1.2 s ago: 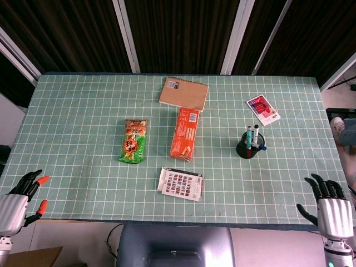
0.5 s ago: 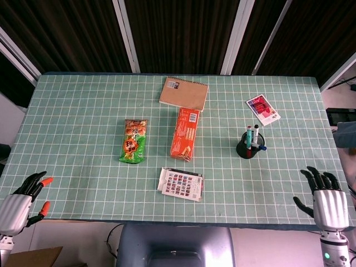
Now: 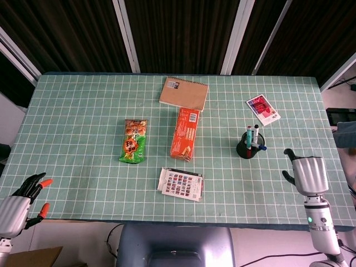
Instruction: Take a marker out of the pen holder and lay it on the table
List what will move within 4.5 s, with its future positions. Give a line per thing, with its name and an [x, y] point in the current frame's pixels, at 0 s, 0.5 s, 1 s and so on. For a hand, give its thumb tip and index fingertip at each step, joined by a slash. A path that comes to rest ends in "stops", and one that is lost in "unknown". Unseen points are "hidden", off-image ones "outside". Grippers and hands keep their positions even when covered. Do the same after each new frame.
white marker with blue cap: [255, 146] [255, 146] [255, 146] [255, 146] [254, 145] [254, 144] [244, 149] [231, 160] [230, 171] [234, 184]
right hand: [283, 172]/[285, 152] [274, 155]/[275, 140] [268, 154]/[269, 141] [263, 153]/[264, 142] [262, 150]/[263, 142] [262, 148]/[262, 141] [251, 156]/[252, 148] [239, 165]/[238, 158] [241, 170]/[239, 161] [256, 176]/[254, 152]

